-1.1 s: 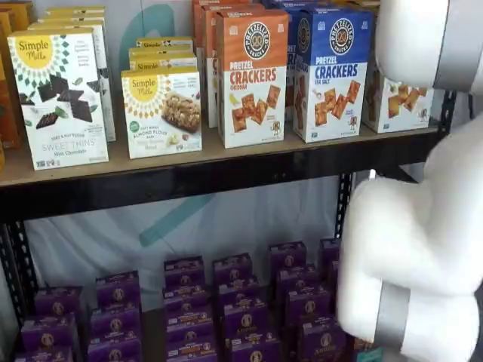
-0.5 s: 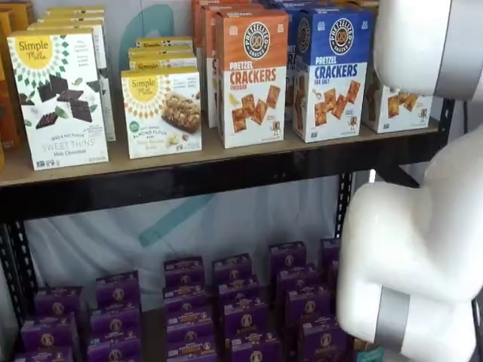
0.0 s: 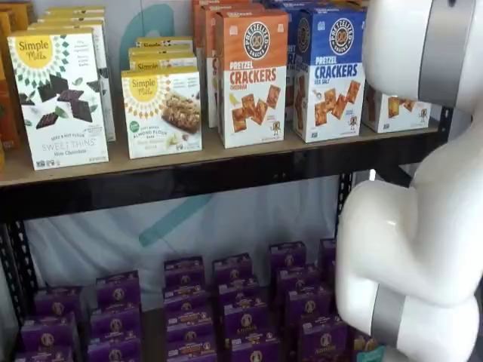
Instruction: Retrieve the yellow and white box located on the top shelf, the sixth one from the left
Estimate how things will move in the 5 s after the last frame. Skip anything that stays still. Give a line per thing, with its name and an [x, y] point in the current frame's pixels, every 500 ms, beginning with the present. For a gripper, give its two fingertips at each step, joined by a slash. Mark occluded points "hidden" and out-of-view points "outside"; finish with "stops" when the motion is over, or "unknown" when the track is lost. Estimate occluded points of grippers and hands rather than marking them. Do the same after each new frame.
white robot arm gripper: [426, 78]/[477, 75] [423, 77]/[474, 73] [415, 65]/[467, 62] [406, 56]/[460, 53] [397, 49]/[454, 47] [389, 43]/[448, 41] stops

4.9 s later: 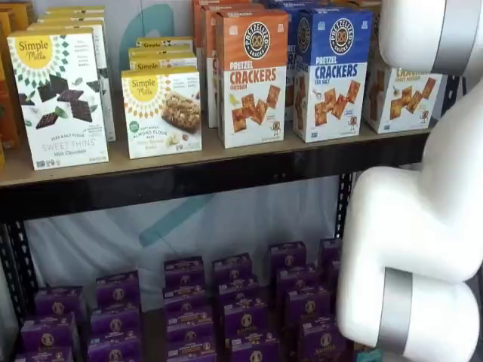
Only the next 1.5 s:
yellow and white pretzel crackers box: [404, 69] [407, 69] [417, 73] [424, 82]
white robot arm gripper: [389, 41]/[445, 39] [393, 41]/[449, 39] [404, 46]/[463, 43] [412, 56]/[473, 54]

